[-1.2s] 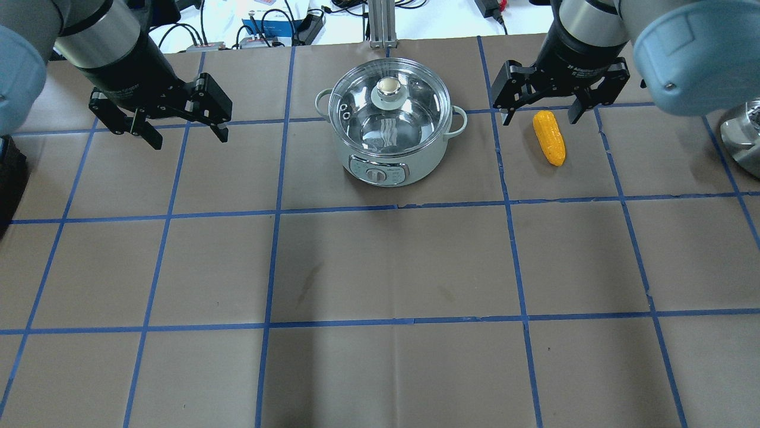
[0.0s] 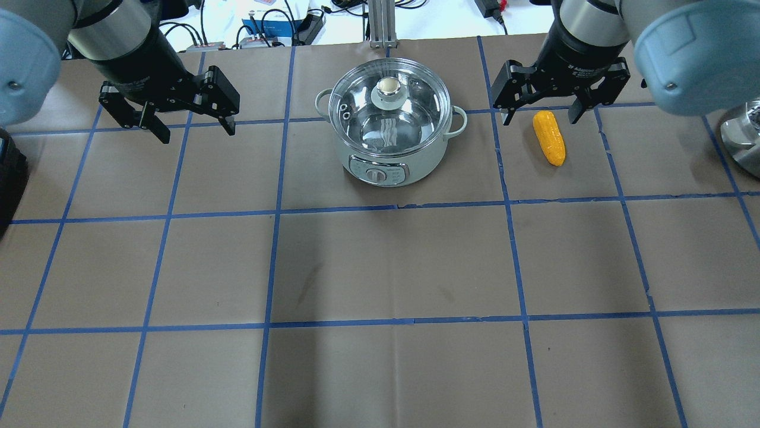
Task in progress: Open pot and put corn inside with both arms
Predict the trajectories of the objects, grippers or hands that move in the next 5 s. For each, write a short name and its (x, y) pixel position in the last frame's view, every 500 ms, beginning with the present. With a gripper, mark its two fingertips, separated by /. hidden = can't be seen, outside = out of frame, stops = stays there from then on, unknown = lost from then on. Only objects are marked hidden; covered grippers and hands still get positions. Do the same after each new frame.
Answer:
glass pot lid: (389, 105) (389, 105) (389, 105) (389, 105) (389, 105) (389, 105) (388, 100) (384, 91) (313, 70) (226, 98) (227, 132)
yellow corn cob: (549, 138) (549, 138) (549, 138) (549, 138) (549, 138) (549, 138) (549, 138) (549, 138) (555, 132) (508, 88) (445, 90)
robot's left gripper: (173, 139)/(232, 131) (185, 135)/(244, 127) (216, 100)/(275, 94) (313, 66)/(366, 60) (357, 87)/(403, 81) (365, 96)/(409, 90) (367, 96)/(409, 90) (373, 85)/(397, 82) (293, 51)/(319, 47) (197, 85)/(221, 81) (215, 133)/(235, 130)
robot's right gripper: (507, 119)/(568, 118) (507, 119)/(568, 118) (508, 119)/(569, 118) (509, 119)/(570, 118) (534, 114)/(594, 117) (573, 118)/(626, 120) (556, 119)/(598, 118) (539, 132)/(573, 132) (545, 131)/(561, 131) (506, 77)/(524, 77) (393, 84)/(411, 85)

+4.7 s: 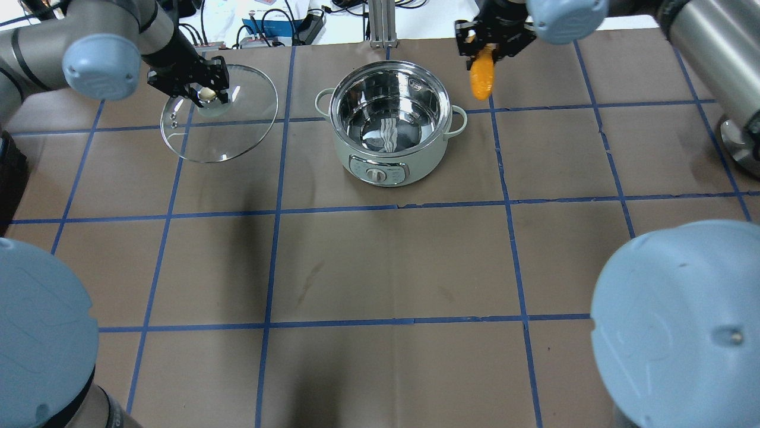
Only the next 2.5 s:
glass pot lid: (220, 113) (230, 141) (237, 162) stops
yellow corn cob: (482, 71) (429, 99) (390, 119) stops
robot's left gripper: (202, 103)/(225, 99) (219, 142)/(239, 138) (214, 151)/(239, 147) (198, 137)/(238, 131) (165, 131)/(215, 125) (155, 147)/(214, 144)
robot's right gripper: (469, 67)/(487, 67) (383, 95)/(400, 96) (380, 115)/(403, 116) (390, 83)/(436, 85) (482, 80)/(546, 85) (505, 121)/(573, 128)

